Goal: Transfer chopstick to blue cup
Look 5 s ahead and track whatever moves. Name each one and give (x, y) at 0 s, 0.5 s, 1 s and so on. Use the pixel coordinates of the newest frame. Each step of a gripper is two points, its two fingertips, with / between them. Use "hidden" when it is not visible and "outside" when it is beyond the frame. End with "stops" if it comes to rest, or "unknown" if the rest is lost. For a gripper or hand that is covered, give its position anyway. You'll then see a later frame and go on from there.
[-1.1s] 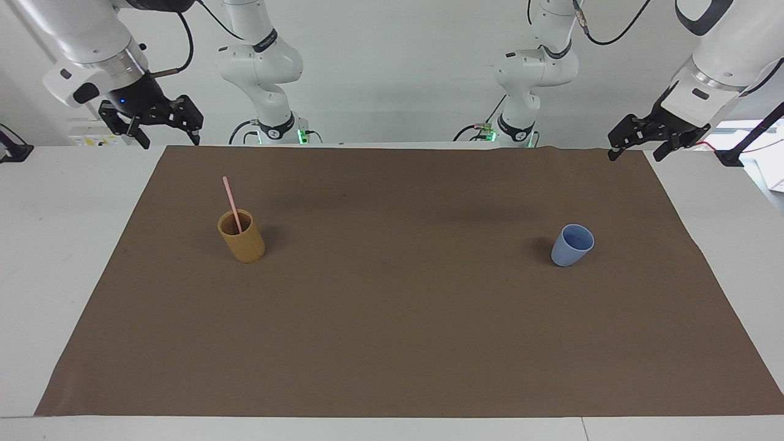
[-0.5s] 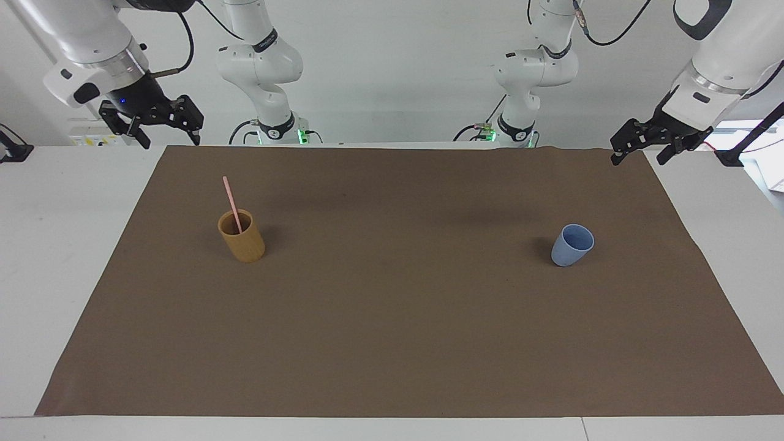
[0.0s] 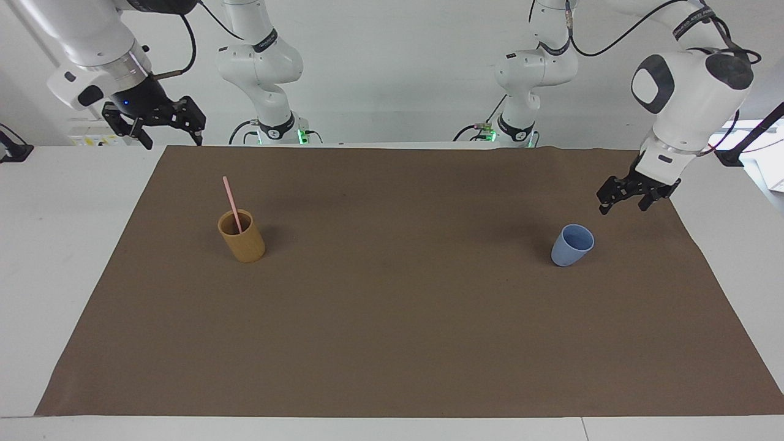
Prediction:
pink chopstick: (235, 217) (235, 217) (235, 217) (235, 217) (235, 217) (235, 217) (233, 215) (222, 201) (243, 172) (329, 155) (406, 168)
blue cup: (572, 245) (572, 245) (565, 245) (466, 241) (419, 239) stops
robot's left gripper: (606, 210)/(642, 206) (585, 237)/(617, 233) (583, 244)/(586, 243) (473, 236)/(475, 236) (428, 239)/(436, 236) (448, 214)/(480, 201) (611, 173)/(650, 166) (617, 174)/(657, 169) stops
robot's right gripper: (152, 147)/(199, 143) (190, 185)/(231, 179) (212, 203)/(246, 194) (217, 203)/(243, 196) (225, 199)/(234, 197) (226, 196)/(233, 194) (225, 194)/(228, 193) (213, 180)/(216, 179) (210, 125)/(214, 123) (328, 123)/(332, 121) (404, 143)/(408, 142)

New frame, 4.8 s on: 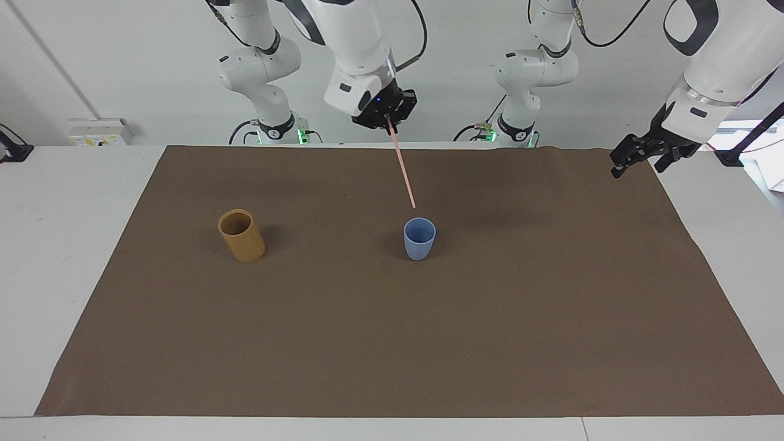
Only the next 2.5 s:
pink chopstick: (402, 162) (412, 179) (410, 196) (415, 216) (425, 219) (425, 219)
robot's right gripper: (389, 132)/(392, 131) (405, 152)/(408, 151) (402, 161)/(405, 160) (398, 175)/(411, 172) (365, 185)/(404, 178) (242, 173)/(285, 173)

